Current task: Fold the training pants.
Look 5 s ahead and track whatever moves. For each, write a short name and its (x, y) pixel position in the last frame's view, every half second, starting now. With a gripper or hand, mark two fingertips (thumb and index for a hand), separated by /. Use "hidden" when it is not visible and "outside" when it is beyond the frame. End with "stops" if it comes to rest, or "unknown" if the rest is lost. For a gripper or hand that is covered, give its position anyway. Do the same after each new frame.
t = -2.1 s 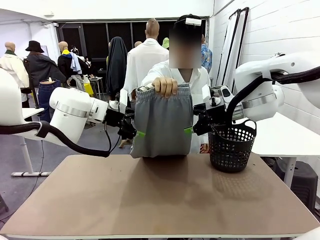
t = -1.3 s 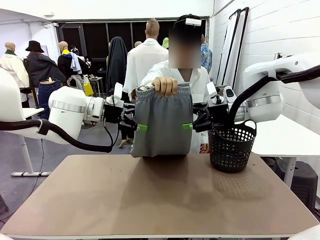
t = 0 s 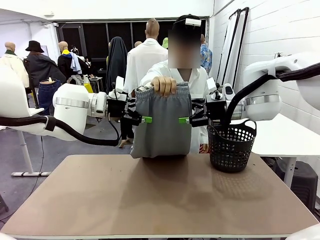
gray training pants: (162, 122) (162, 121) (162, 121) (162, 122) (162, 123) (162, 123) (162, 124) (162, 127) stops
robot's left gripper: (152, 120)/(152, 107) (154, 117)/(154, 107) (156, 113)/(156, 108) (156, 112)/(156, 111) stops
robot's right gripper: (179, 108)/(179, 120) (177, 108)/(177, 118) (173, 109)/(173, 111) stops

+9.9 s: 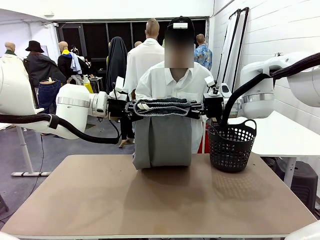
gray training pants: (162, 133) (162, 133) (162, 136) (162, 136) (162, 136) (162, 136) (162, 137) (162, 137) (162, 133) (162, 139) (162, 141)
hand on the left: outside outside outside outside outside outside outside outside (147, 92)/(151, 95) (145, 91)/(144, 95) (145, 91)/(142, 96)
hand on the right: outside outside outside (180, 101)/(178, 97) (182, 104)/(180, 101) (187, 104)/(185, 101) outside outside (178, 91)/(174, 94) (176, 91)/(174, 94) (171, 99)/(173, 108)

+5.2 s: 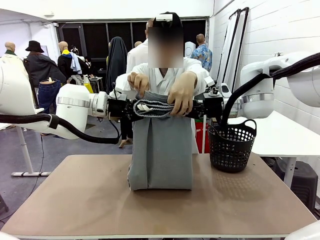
hand on the left: (146, 91)/(142, 97) (155, 87)/(153, 83) (164, 86)/(169, 77) (162, 93)/(162, 97) stops
hand on the right: (169, 103)/(173, 115) (162, 94)/(170, 98) (165, 90)/(167, 101) (169, 92)/(166, 98) (181, 79)/(188, 65) outside outside outside outside (205, 149)/(202, 152) (203, 149)/(201, 152)

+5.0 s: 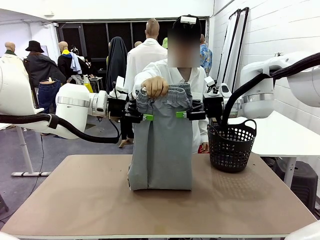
gray training pants: (162, 138) (162, 139) (162, 140) (162, 140) (162, 141) (162, 142) (162, 143) stops
hand on the left: (162, 91)/(163, 95) (163, 92)/(164, 96) (164, 92)/(165, 96) (164, 93)/(166, 97) (165, 93)/(166, 97) (166, 94)/(167, 98) (166, 95)/(168, 99) (167, 97)/(169, 101) stops
robot's left gripper: (153, 118)/(154, 109) (152, 119)/(152, 107) (149, 117)/(150, 106) (144, 117)/(143, 106) (143, 112)/(140, 102) (142, 110)/(138, 101) (144, 113)/(142, 103) (143, 116)/(144, 106) (146, 116)/(146, 106) (149, 116)/(150, 106) (151, 115)/(153, 105)
robot's right gripper: (175, 107)/(176, 114) (176, 107)/(177, 114) (180, 105)/(179, 113) (182, 106)/(181, 114) (183, 106)/(182, 113) (184, 104)/(182, 112) (179, 106)/(179, 113) (179, 111)/(181, 117) (178, 111)/(181, 117) (178, 109)/(179, 115) (175, 114)/(175, 119)

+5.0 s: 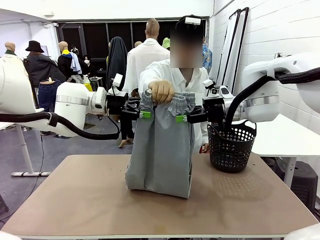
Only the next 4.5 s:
hand on the left: (166, 97)/(167, 102) (165, 97)/(166, 101) (164, 98)/(165, 103) (164, 98)/(165, 102) (164, 97)/(166, 102) (164, 97)/(166, 103) (164, 100)/(165, 104) (165, 98)/(169, 103) (167, 93)/(174, 95) (178, 89)/(181, 79)
robot's left gripper: (151, 115)/(153, 105) (152, 115)/(156, 106) (154, 116)/(157, 107) (159, 114)/(160, 108) (160, 111)/(160, 109) (160, 111)/(160, 111) stops
robot's right gripper: (175, 114)/(175, 119) (177, 111)/(173, 116) (173, 111)/(168, 115) (169, 111)/(167, 115) stops

